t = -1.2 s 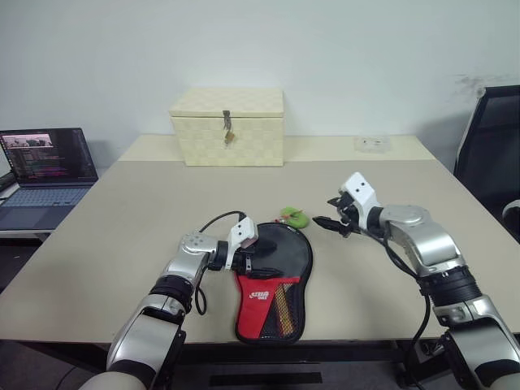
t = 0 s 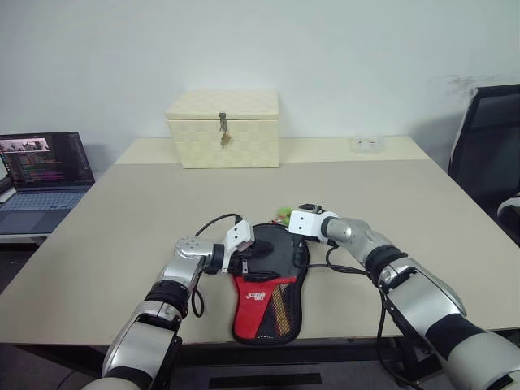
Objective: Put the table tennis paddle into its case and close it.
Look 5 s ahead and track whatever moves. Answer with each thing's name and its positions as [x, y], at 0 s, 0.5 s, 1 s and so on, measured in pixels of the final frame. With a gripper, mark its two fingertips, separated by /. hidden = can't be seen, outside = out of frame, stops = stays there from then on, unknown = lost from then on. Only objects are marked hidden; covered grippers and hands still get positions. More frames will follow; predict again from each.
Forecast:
black and red paddle case: [270, 281] [272, 281] [275, 281] [280, 281] [282, 286] [275, 300] [266, 301] [263, 302] stops
green plush ring zipper charm: [291, 217] [301, 218] [315, 219] [342, 259] [347, 328] [333, 365] [317, 357] [304, 357] [302, 358] [299, 358] [297, 358]
left gripper: [274, 246]/[280, 275] [276, 247]/[283, 275] [279, 248]/[287, 275] [284, 247]/[292, 274] [291, 249]/[299, 275] [292, 252]/[300, 275] [277, 245]/[284, 272] [250, 251]/[255, 283] [239, 259]/[242, 293] [238, 260]/[242, 295] [238, 261]/[241, 297]
right gripper: [291, 230]/[297, 210] [302, 226]/[306, 216] [319, 226]/[321, 219] [346, 265]/[348, 259] [351, 338]/[353, 330] [337, 372]/[338, 358] [327, 300]/[331, 285] [319, 259]/[326, 254] [319, 256]/[333, 252] [315, 256]/[329, 251] [306, 260]/[313, 255]

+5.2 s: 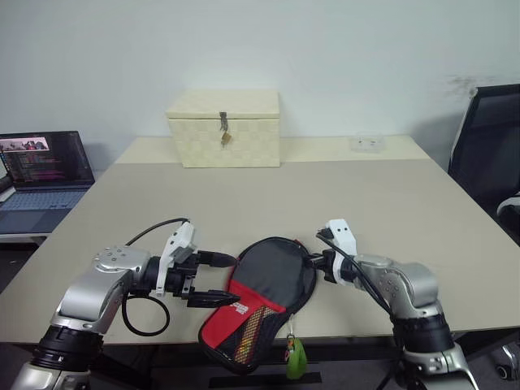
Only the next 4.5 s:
black and red paddle case: [260, 302] [264, 285] [262, 278] [262, 276] [264, 276] [263, 277] [266, 277] [272, 278] stops
green plush ring zipper charm: [297, 358] [308, 337] [312, 322] [314, 319] [316, 319] [316, 318] [323, 319] [332, 337] [318, 379] [299, 377]
left gripper: [237, 262]/[240, 298] [241, 262]/[244, 298] [241, 261]/[244, 296] [248, 258]/[252, 292] [258, 254]/[261, 287] [267, 256]/[267, 285] [269, 259]/[268, 288] [274, 260]/[273, 290] [277, 260]/[277, 290] [279, 259]/[280, 289]
right gripper: [302, 262]/[307, 257] [293, 237]/[296, 232] [283, 234]/[286, 228] [279, 232]/[288, 222] [286, 248]/[300, 232] [314, 307]/[325, 285] [321, 317]/[329, 302] [330, 334]/[335, 325] [323, 379]/[327, 369] [320, 379]/[322, 348]

